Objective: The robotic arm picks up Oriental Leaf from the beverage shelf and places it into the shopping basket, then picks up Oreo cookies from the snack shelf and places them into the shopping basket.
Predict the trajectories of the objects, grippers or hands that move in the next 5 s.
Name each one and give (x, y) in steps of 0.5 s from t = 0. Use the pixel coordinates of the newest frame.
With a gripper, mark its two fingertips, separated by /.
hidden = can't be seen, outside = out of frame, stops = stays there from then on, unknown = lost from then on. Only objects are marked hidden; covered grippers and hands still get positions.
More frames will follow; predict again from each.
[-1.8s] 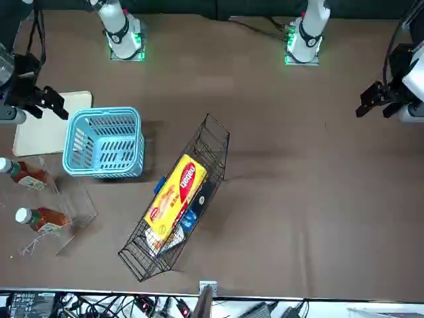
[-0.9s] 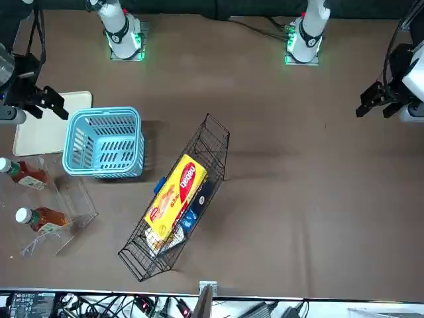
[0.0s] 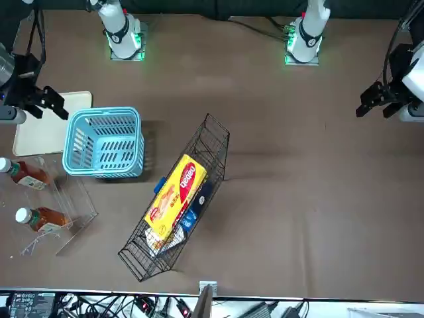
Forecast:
left gripper: (66, 117)/(40, 117) (59, 115)/(32, 119) (33, 124)/(16, 131) (7, 133)/(0, 142) outside (3, 153)/(0, 170) (9, 157)/(0, 173) (16, 161)/(0, 177) (19, 162)/(1, 178) (20, 163)/(3, 178) (22, 164)/(5, 178)

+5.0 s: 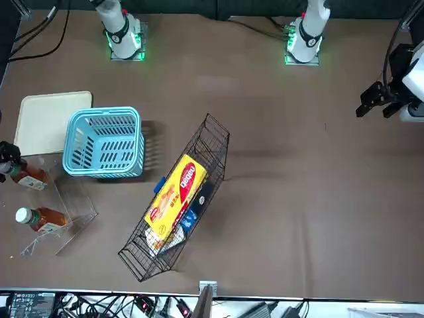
tea bottle with white cap: (25, 174) (24, 173) (22, 173) (23, 166) (29, 147) (35, 128) (50, 126) (70, 133) (83, 139) (93, 143) (102, 147)
left gripper: (22, 164)/(5, 178) (20, 163)/(5, 177) (17, 162)/(5, 175) (17, 155)/(6, 167) (22, 135)/(11, 147) (26, 116)/(15, 127) (43, 116)/(33, 125) (67, 125)/(58, 134) (82, 132)/(73, 139) (92, 136)/(84, 144) (101, 140)/(92, 148)

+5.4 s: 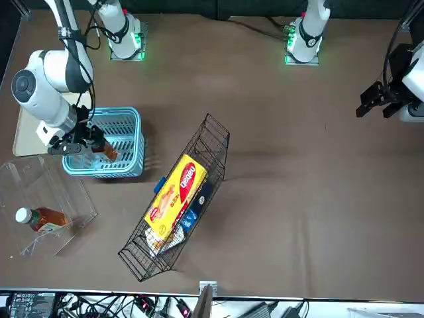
left gripper: (103, 140)/(88, 149) (95, 138)/(77, 146) (93, 127)/(73, 136) (91, 115)/(69, 126) (93, 107)/(71, 122) (99, 109)/(82, 132) (103, 120)/(89, 148) (110, 129)/(97, 156) (118, 134)/(105, 160) (122, 136)/(108, 161) (136, 140)/(121, 164)

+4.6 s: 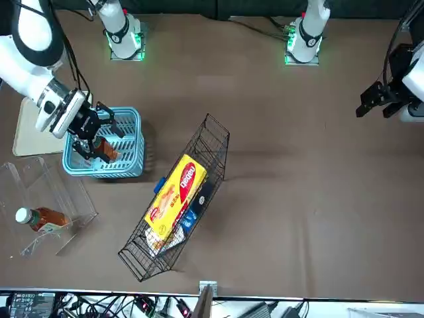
left gripper: (123, 136)/(109, 161) (138, 140)/(124, 165) (150, 156)/(135, 180) (158, 167)/(143, 191) (164, 176)/(149, 199) (166, 180)/(152, 202) (167, 182)/(153, 205) (167, 183)/(153, 206) (168, 184)/(154, 206) (167, 184)/(154, 205) (165, 186)/(154, 204)

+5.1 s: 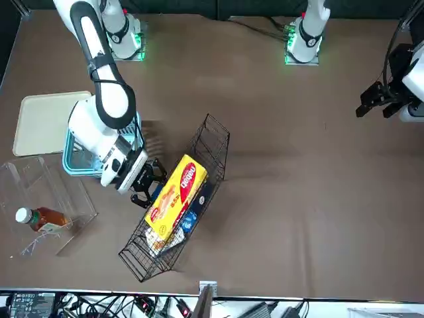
blue Oreo cookie box: (174, 207) (173, 208) (172, 209) (168, 207) (158, 197) (139, 174) (126, 163) (112, 151) (91, 136) (79, 125) (90, 114)
left gripper: (165, 186)/(154, 203) (164, 185)/(152, 203) (163, 184)/(151, 203) (157, 180)/(145, 199) (147, 168)/(135, 188) (131, 147)/(117, 168) (116, 136)/(103, 157) (102, 125)/(89, 147) (80, 111)/(66, 131) (72, 102)/(54, 119) (87, 98)/(69, 110)

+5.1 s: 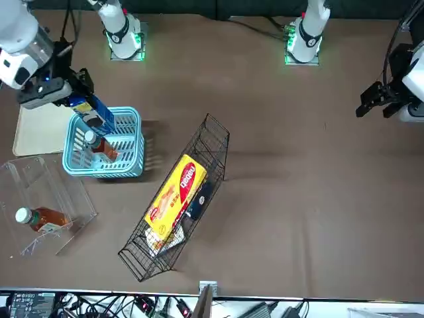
blue Oreo cookie box: (91, 113) (97, 113) (106, 125) (112, 134) (117, 144) (119, 148) stops
left gripper: (90, 97)/(72, 108) (97, 101)/(79, 109) (107, 115)/(91, 123) (115, 125)/(99, 132) (123, 136)/(108, 142) (128, 141)/(109, 147) (128, 143)/(106, 148) (122, 139)/(99, 144) (111, 128)/(87, 133) (97, 118)/(71, 121) (82, 107)/(54, 109)

